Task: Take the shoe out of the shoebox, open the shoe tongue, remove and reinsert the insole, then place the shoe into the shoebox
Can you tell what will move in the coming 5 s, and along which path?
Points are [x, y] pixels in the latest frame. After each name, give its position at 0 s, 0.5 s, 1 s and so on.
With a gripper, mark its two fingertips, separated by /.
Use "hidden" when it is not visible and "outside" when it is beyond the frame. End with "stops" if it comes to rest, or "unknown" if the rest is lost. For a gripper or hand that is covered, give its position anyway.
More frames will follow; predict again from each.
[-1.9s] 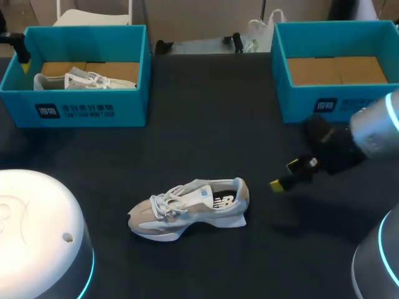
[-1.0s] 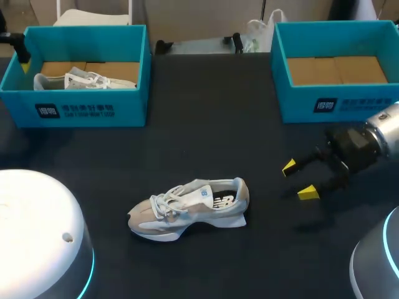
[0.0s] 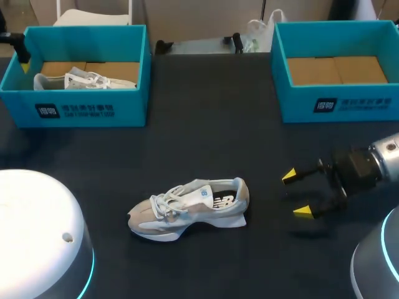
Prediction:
robot's right gripper: [294, 213]/[284, 184] [292, 214]/[283, 185] [275, 212]/[267, 184] [268, 211]/[261, 185] [257, 214]/[250, 187] [248, 216]/[241, 188] [241, 218]/[235, 190] [237, 218]/[231, 192] [231, 219]/[226, 192] [227, 221]/[222, 194] [226, 220]/[222, 195]

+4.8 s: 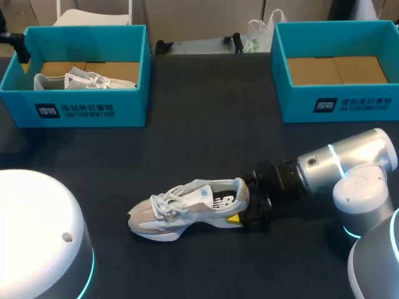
grey and beige sneaker: [190, 209] [192, 207] [195, 204] stops
robot's left gripper: [25, 71]/outside [25, 71]/outside [25, 71]/outside [25, 71]/outside [39, 68]/[2, 75] [51, 78]/[17, 92] [53, 81]/[33, 102] [72, 95]/[70, 116] [94, 108]/[114, 124] [98, 121]/[131, 131] [148, 149]/[183, 158]
robot's right gripper: [226, 221]/[221, 194] [226, 219]/[223, 194] [230, 218]/[230, 193] stops

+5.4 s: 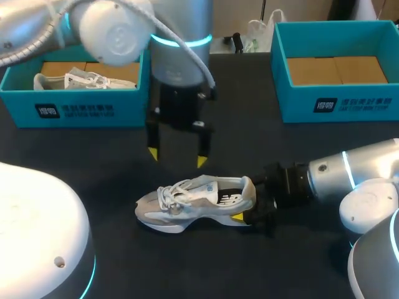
robot's left gripper: [158, 156]/[195, 162] [173, 167]/[210, 171] [186, 179]/[222, 182] [187, 186]/[221, 190] [184, 192]/[217, 199] [184, 191]/[211, 197] [188, 189]/[202, 192] [186, 185]/[190, 186] [183, 188]/[184, 188] [155, 196]/[156, 195] [146, 207]/[147, 207]

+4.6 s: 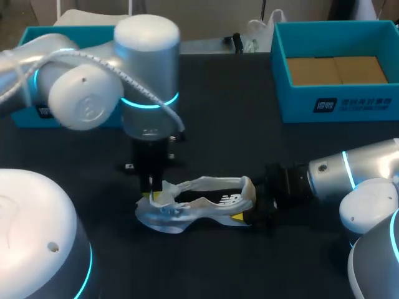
robot's left gripper: [151, 198]/[153, 197] [144, 210]/[148, 209] [138, 204]/[162, 203] [142, 182]/[166, 182] [159, 158]/[184, 163] [189, 155]/[202, 165] [206, 164]/[206, 164] [216, 175]/[216, 176] [222, 184]/[222, 185] [222, 192]/[222, 192] [219, 202]/[219, 202]

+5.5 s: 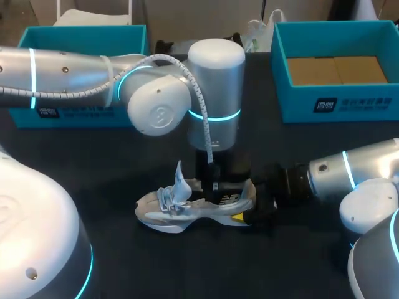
black insole with white logo: [195, 205] [195, 207] [195, 206] [195, 205] [195, 201] [195, 197] [195, 193] [199, 191] [204, 192] [208, 192] hidden
robot's left gripper: [208, 210]/[208, 210] [207, 209]/[207, 218] [204, 205]/[205, 214] [202, 203]/[202, 204] [203, 200]/[203, 201] [202, 192]/[202, 192] [197, 184]/[197, 184] [201, 180]/[201, 181] [217, 178]/[219, 184] [216, 171]/[224, 198] [218, 179]/[226, 201]

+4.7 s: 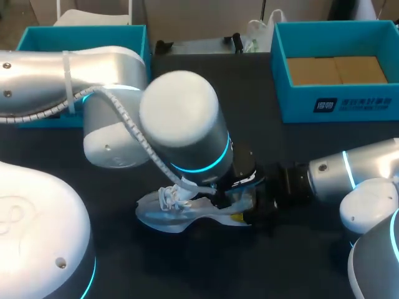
black insole with white logo: [208, 192] hidden hidden hidden hidden hidden hidden [211, 189] [211, 189] [213, 188] [235, 171]
robot's left gripper: [216, 174]/[225, 201] [220, 183]/[227, 201] [222, 185]/[230, 201] [222, 182]/[229, 196] [225, 185]/[227, 188] [231, 180]/[235, 191] [224, 182]/[229, 196] [224, 182]/[231, 201] [226, 180]/[232, 197] [231, 183]/[231, 185] [250, 165]/[251, 167]

